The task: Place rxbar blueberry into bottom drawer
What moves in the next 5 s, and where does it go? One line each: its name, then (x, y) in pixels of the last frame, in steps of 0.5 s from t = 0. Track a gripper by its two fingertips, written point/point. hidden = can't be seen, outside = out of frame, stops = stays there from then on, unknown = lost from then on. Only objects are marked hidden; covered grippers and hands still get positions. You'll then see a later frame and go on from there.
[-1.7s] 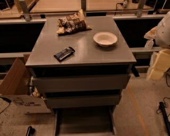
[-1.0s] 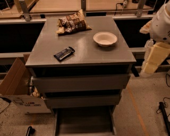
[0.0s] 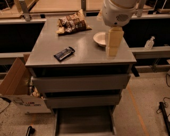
dark blue rxbar blueberry bar: (65, 54) (65, 54) (65, 54) (65, 54) (65, 54) (65, 54) (65, 54) (65, 55) (68, 59) (67, 58) (72, 62)
white robot gripper with yellow fingers: (110, 58)/(97, 19) (106, 59)/(92, 22) (99, 61)/(83, 26) (91, 60)/(73, 30) (86, 53)/(67, 31) (84, 53)/(64, 35) (80, 57)/(63, 42) (75, 61)/(61, 49) (72, 62)/(65, 56) (71, 61)/(65, 55) (75, 65)/(70, 58)

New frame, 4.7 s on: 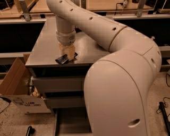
dark blue rxbar blueberry bar: (67, 58) (75, 63) (83, 69) (89, 73) (90, 75) (92, 94) (94, 113) (93, 110) (92, 108) (89, 112) (87, 117)
white robot gripper with yellow fingers: (70, 60)/(65, 55) (77, 67)/(73, 59) (84, 73)/(81, 63) (89, 78)/(88, 66) (90, 81)/(89, 69) (92, 99)/(92, 89) (93, 118)/(94, 108) (92, 115)/(93, 105) (90, 113)/(91, 104) (87, 116)/(88, 107) (85, 121)/(86, 112)

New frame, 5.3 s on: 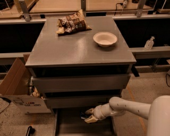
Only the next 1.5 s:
dark blue rxbar blueberry bar: (87, 117) (87, 118) (87, 120) (87, 121)
white robot gripper with yellow fingers: (85, 121)/(86, 113) (85, 122)/(85, 114) (85, 124)/(85, 116) (85, 125)/(85, 117)

